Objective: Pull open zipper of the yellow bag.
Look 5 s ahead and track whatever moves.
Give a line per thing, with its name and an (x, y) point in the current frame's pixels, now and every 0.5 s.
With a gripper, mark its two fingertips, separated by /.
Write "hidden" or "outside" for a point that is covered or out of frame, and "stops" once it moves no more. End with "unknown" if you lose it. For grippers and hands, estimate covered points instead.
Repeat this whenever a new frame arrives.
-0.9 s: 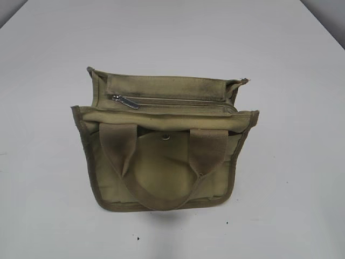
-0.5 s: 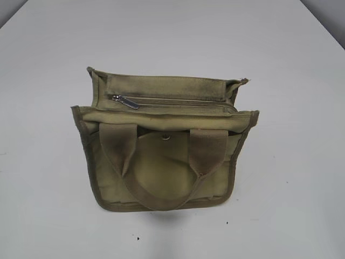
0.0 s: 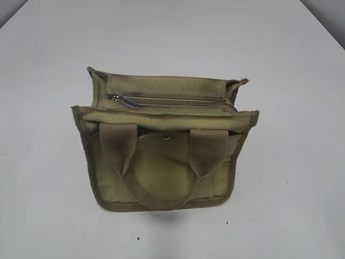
metal zipper pull: (126, 101) (126, 101) (126, 101) (126, 102) (127, 103) (128, 104) (127, 103) (129, 98) (122, 95) (122, 95) (132, 95)
robot's left gripper: outside outside outside (89, 84)/(101, 75) (116, 93)/(128, 86) (103, 95)/(117, 89) (115, 97)/(128, 91) (124, 84)/(124, 83) (120, 80)/(120, 80) (120, 81)/(120, 81) (121, 83)/(121, 83)
robot's right gripper: outside outside outside outside (291, 72)/(319, 57) (269, 46)/(295, 32) (212, 62)/(235, 39) (121, 89)/(141, 63) (123, 108)/(134, 88) (129, 107)/(133, 99) (139, 103)/(140, 100)

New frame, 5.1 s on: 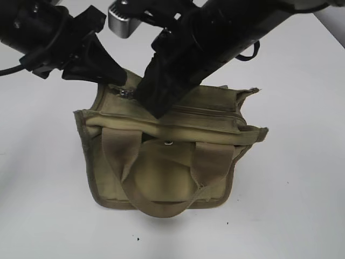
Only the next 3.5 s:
metal zipper pull: (133, 96) (213, 101) (230, 113) (234, 115) stops
robot's left gripper: (123, 84)/(123, 84) (117, 80)/(117, 80) (114, 81)/(116, 81) (9, 56)/(35, 60) outside outside stops
robot's right gripper: (144, 102)/(146, 99) (234, 106)/(234, 106) (259, 104)/(261, 103) (297, 120)/(323, 108) outside/(322, 165) outside stops

